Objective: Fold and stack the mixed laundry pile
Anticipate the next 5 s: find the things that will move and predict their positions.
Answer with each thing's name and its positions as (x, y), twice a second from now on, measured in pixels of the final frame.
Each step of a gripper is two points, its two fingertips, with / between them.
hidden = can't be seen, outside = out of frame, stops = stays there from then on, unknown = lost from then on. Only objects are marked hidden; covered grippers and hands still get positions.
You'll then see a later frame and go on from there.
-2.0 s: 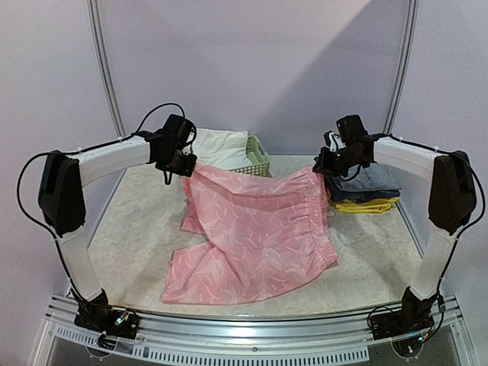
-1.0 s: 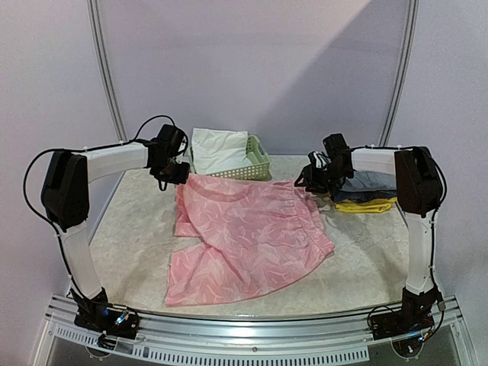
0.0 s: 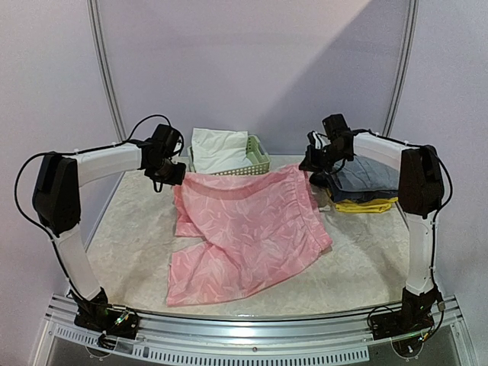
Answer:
pink patterned shorts: (245, 231) (245, 223) (246, 226) (246, 226) (246, 226) (246, 226) (246, 226) (249, 221) (252, 229) (255, 242) (255, 242)
robot's left gripper: (176, 179)/(176, 179) (176, 181)/(176, 181) (166, 181)/(187, 186) (164, 210)/(190, 219) (170, 269)/(191, 279) (176, 290)/(194, 302) (183, 291)/(194, 298) (187, 281)/(187, 281) (165, 247)/(166, 248) (175, 275)/(180, 278) (175, 289)/(189, 299)
robot's right gripper: (301, 168)/(301, 168) (301, 166)/(303, 167) (297, 163)/(308, 166) (298, 186)/(315, 188) (315, 213)/(339, 217) (316, 226)/(337, 230) (320, 229)/(332, 231) (325, 223)/(325, 223) (340, 210)/(340, 210) (339, 243)/(340, 244) (335, 240)/(336, 241)

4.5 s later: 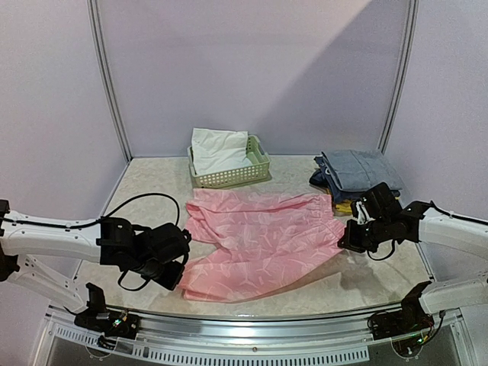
pink patterned shorts: (255, 242) (255, 242) (255, 242) (255, 242) (258, 234) (261, 233) (267, 237) (273, 240) (272, 239) (273, 233) (274, 230)
robot's left gripper: (175, 275)/(179, 277) (175, 286)/(189, 297) (181, 295)/(190, 302) (191, 295)/(191, 295) (169, 218)/(169, 218) (171, 266)/(171, 266) (182, 286)/(182, 286) (188, 271)/(188, 271) (187, 231)/(187, 231) (191, 200)/(191, 200) (204, 188)/(204, 188)
robot's right gripper: (339, 243)/(340, 244) (336, 240)/(336, 240) (333, 242)/(334, 242) (332, 239)/(332, 240) (331, 181)/(332, 181) (354, 238)/(355, 238) (362, 240)/(362, 240) (374, 235)/(375, 236) (376, 209)/(376, 209) (364, 193)/(365, 193) (355, 188)/(355, 188)

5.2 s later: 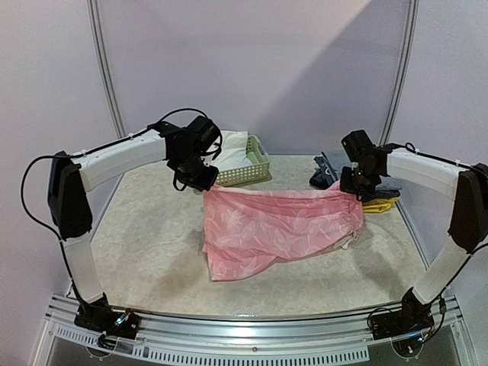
pink patterned shorts: (275, 229) (272, 229) (272, 227) (265, 225) (263, 226) (263, 226) (259, 229) (247, 237) (237, 239) stops
robot's left gripper: (205, 187)/(205, 187) (202, 191)/(202, 191) (202, 194)/(202, 194) (196, 192)/(201, 193) (176, 195)/(202, 200) (187, 232)/(204, 236) (201, 237)/(201, 237) (174, 255)/(175, 255) (148, 239)/(174, 247) (154, 217)/(175, 219) (160, 217)/(175, 217)
robot's right gripper: (351, 189)/(352, 189) (339, 188)/(341, 188) (323, 178)/(338, 182) (304, 179)/(321, 182) (299, 185)/(317, 187) (299, 190)/(316, 192) (299, 193)/(317, 194) (298, 197)/(316, 198) (293, 200)/(315, 200) (296, 201)/(308, 202) (295, 205)/(308, 206)

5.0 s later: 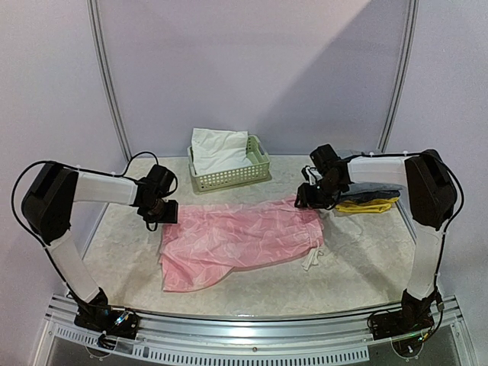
pink patterned shorts: (236, 241) (235, 240) (234, 237) (233, 230) (233, 231) (234, 232) (235, 233) (234, 234) (233, 235) (234, 236) (239, 236)
robot's left gripper: (161, 218)/(175, 218) (171, 215)/(173, 216) (173, 202)/(173, 202) (175, 181)/(176, 181) (171, 183)/(191, 186) (192, 206)/(208, 210) (191, 225)/(204, 229) (192, 224)/(204, 227) (187, 225)/(200, 229) (202, 216)/(220, 223) (247, 226)/(265, 241)
robot's right gripper: (295, 206)/(308, 207) (297, 211)/(310, 212) (297, 211)/(310, 212) (301, 207)/(314, 209) (300, 199)/(313, 201) (287, 201)/(302, 202) (292, 210)/(309, 211) (300, 218)/(300, 218) (290, 205)/(293, 205) (291, 233)/(296, 234) (296, 229)/(307, 230)

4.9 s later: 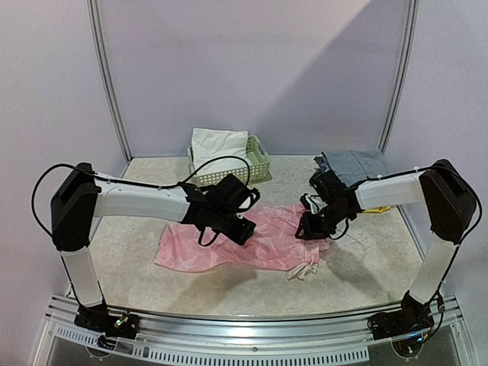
pink patterned shorts: (239, 237) (241, 234) (239, 234) (241, 234) (231, 230) (228, 229) (228, 229) (229, 229) (242, 233) (264, 237) (278, 236)
robot's left gripper: (235, 224)/(252, 235) (289, 237)/(300, 266) (314, 246)/(315, 274) (314, 255)/(314, 256) (301, 247)/(302, 248) (300, 247)/(301, 248) (301, 247)/(301, 248) (302, 248)/(303, 249) (302, 232)/(314, 250) (276, 236)/(289, 250) (261, 235)/(274, 246)
robot's right gripper: (297, 236)/(305, 236) (318, 213)/(338, 217) (334, 213)/(358, 222) (335, 213)/(359, 223) (329, 216)/(351, 228) (314, 224)/(330, 241) (299, 222)/(311, 238) (302, 233)/(303, 235) (311, 230)/(312, 231) (333, 226)/(335, 227) (344, 207)/(347, 208)

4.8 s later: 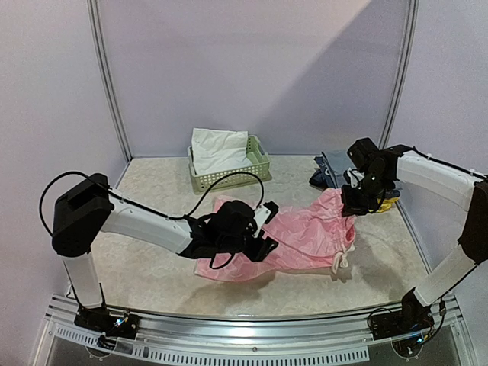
pink patterned shorts: (278, 237) (280, 234) (274, 234) (267, 235) (261, 235) (255, 237) (249, 241) stops
robot's left gripper: (263, 233)/(276, 244) (260, 243)/(272, 253) (262, 246)/(272, 255) (237, 224)/(250, 234) (214, 241)/(225, 248) (218, 243)/(228, 249) (217, 243)/(226, 249) (194, 223)/(207, 229) (186, 218)/(200, 224) (208, 207)/(221, 214) (229, 209)/(240, 215)
robot's right gripper: (343, 214)/(345, 215) (329, 198)/(331, 198) (291, 192)/(293, 192) (278, 194)/(280, 195) (275, 195)/(278, 195) (254, 198)/(256, 199) (240, 207)/(242, 209) (228, 206)/(244, 218) (206, 198)/(220, 214) (236, 206)/(258, 211) (281, 208)/(305, 209)

